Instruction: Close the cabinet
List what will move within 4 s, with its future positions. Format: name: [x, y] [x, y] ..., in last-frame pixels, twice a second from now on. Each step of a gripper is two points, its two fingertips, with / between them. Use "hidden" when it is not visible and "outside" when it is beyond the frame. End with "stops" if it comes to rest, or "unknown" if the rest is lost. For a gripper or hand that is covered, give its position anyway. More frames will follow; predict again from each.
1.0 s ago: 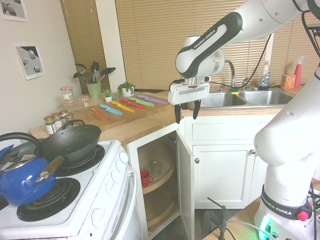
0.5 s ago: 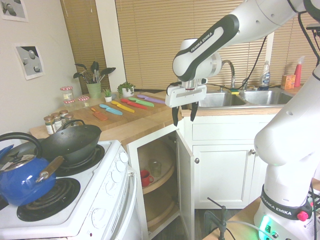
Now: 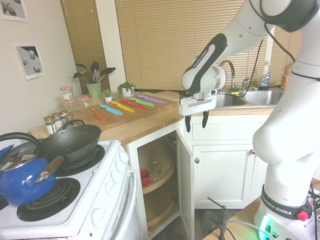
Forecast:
white cabinet door: [186, 187] [186, 187] [186, 187] [186, 187] [186, 187] [186, 187] [182, 187] [174, 185] [166, 183]
robot gripper: [189, 133]/[203, 128] [190, 139]/[205, 134] [191, 143]/[203, 140] [191, 147]/[201, 145] [191, 151]/[198, 149] [191, 151]/[194, 150] [186, 152]/[188, 151] [170, 152]/[172, 152] [154, 153]/[157, 152]

